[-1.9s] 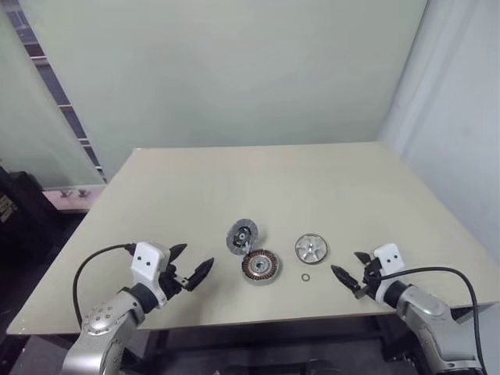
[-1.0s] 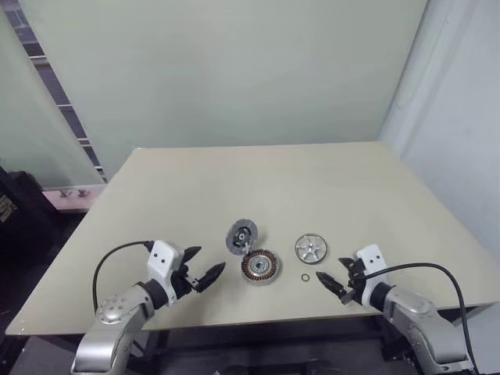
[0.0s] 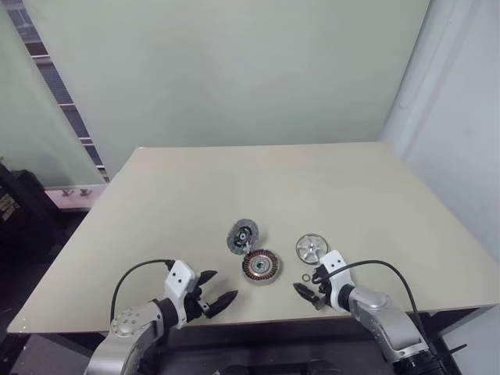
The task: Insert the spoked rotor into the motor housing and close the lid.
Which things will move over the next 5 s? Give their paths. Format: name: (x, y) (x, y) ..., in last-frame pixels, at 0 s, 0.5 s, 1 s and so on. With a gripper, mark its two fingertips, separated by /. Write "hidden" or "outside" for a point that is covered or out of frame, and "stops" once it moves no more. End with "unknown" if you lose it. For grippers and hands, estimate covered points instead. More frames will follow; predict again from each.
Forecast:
small dark ring washer: (305, 277) (305, 277) (302, 271) (277, 255) (260, 263) (259, 264) hidden hidden (260, 265) stops
right gripper: (293, 284)/(314, 270) (302, 280)/(305, 275) (298, 272)/(302, 268) (274, 256)/(278, 252) (257, 265)/(260, 261) (254, 265)/(259, 261) (252, 266)/(259, 260) (250, 268)/(260, 259) (267, 243)/(275, 238) (260, 262)/(265, 256) (261, 248)/(269, 242)

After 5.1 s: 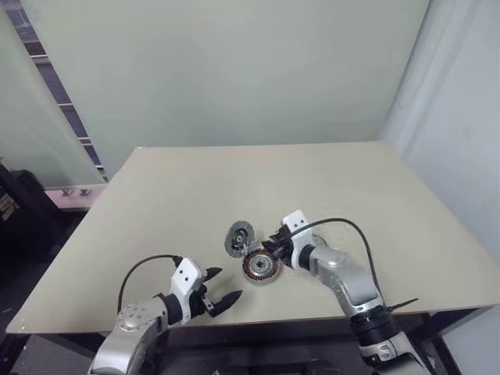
silver spoked rotor: (311, 248) (311, 248) (311, 248) (309, 246) (301, 242) (266, 234) (257, 255) (255, 255) (255, 258) stops
right gripper: (262, 243)/(270, 237) (318, 229)/(323, 240) (312, 242)/(316, 249) (312, 245)/(314, 249) (308, 242)/(310, 245) (275, 235)/(277, 239) (265, 255)/(267, 259) (262, 255)/(264, 259) (260, 257)/(263, 261) stops

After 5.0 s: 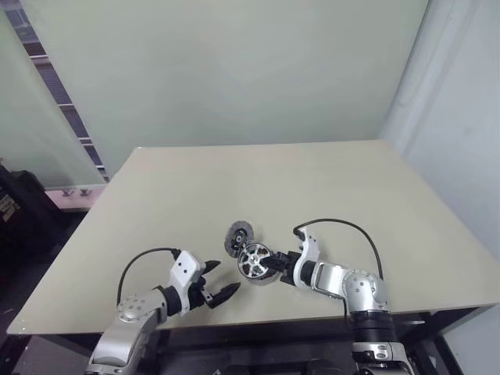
silver spoked rotor: (255, 261) (261, 255) (262, 257) (263, 259) stops
round grey motor lid: (239, 239) (241, 236) (241, 238) (240, 238) (239, 238) (240, 238) (240, 238) (240, 238) (240, 238) (245, 235) (252, 230)
right gripper: (260, 261)/(262, 264) (267, 255)/(270, 259) (266, 253)/(269, 258) (261, 245)/(277, 255) (273, 246)/(291, 240) (267, 254)/(276, 241) (271, 252)/(280, 239) (277, 275)/(285, 249) (276, 285)/(282, 252) (271, 281)/(275, 252) (268, 276)/(271, 251)

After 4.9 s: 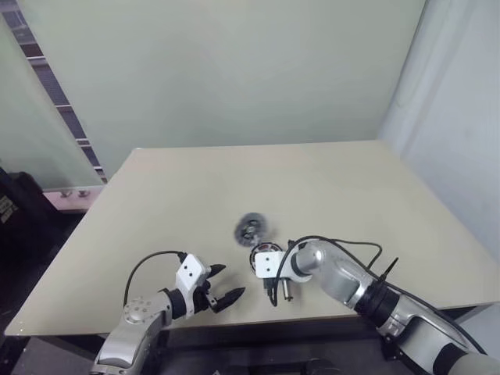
silver spoked rotor: (266, 258) (268, 261) (270, 273) (266, 277) (264, 278) (264, 277) (264, 277) (263, 277) (264, 275) (268, 269) (270, 267)
motor housing with copper coils: (267, 261) (269, 264) (270, 276) (266, 279) (265, 280) (265, 280) (265, 280) (264, 279) (265, 278) (269, 272) (270, 271)
round grey motor lid: (251, 230) (257, 231) (269, 239) (268, 241) (267, 241) (267, 241) (267, 241) (266, 241) (269, 241) (287, 246) (294, 250)
left gripper: (226, 266)/(245, 288) (225, 266)/(245, 288) (223, 270)/(243, 291) (221, 273)/(241, 294) (220, 274)/(241, 295) (223, 272)/(242, 292) stops
right gripper: (268, 276)/(271, 251) (266, 277)/(273, 253) (258, 281)/(276, 263) (253, 287)/(271, 266) (254, 291)/(271, 266) (261, 297)/(274, 265) (277, 308)/(279, 269) (278, 307)/(278, 268) (272, 294)/(272, 265) (269, 288)/(270, 260) (264, 287)/(270, 259)

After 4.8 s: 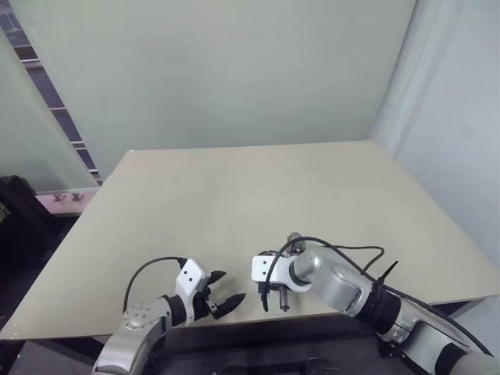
silver spoked rotor: (270, 267) hidden hidden (263, 274) (262, 274) (262, 274) hidden hidden hidden hidden hidden
round grey motor lid: (296, 249) (292, 251) (290, 253) (291, 254) (291, 255) (289, 254) (277, 264) (264, 274) stops
left gripper: (226, 273)/(246, 294) (226, 272)/(246, 293) (226, 271)/(245, 293) (225, 270)/(245, 291) (226, 268)/(240, 284) (228, 264)/(232, 268) (228, 262)/(230, 265) (228, 263)/(230, 265) (227, 267)/(228, 269) (225, 270)/(226, 273) (224, 270)/(226, 273)
right gripper: (266, 286)/(270, 258) (260, 288)/(269, 261) (257, 291)/(269, 263) (265, 269)/(271, 243) (305, 222)/(301, 203) (303, 250)/(302, 232) (281, 257)/(287, 240) (265, 261)/(276, 241) (266, 277)/(271, 249) (261, 285)/(264, 256) (259, 284)/(264, 257)

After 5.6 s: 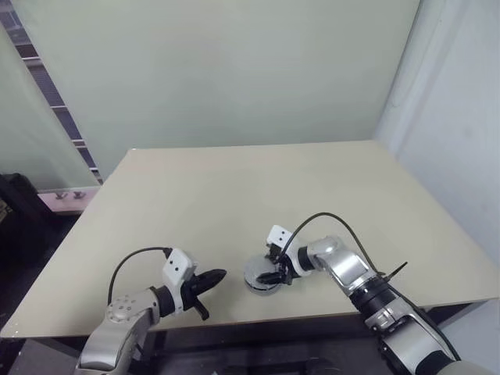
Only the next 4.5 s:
left gripper: (225, 270)/(227, 273) (226, 270)/(228, 273) (227, 270)/(229, 273) (227, 270)/(229, 273) (227, 270)/(228, 273) (226, 270)/(227, 272) (227, 269)/(229, 272) (235, 271)/(236, 274) (248, 275)/(249, 278) (248, 274)/(249, 277)

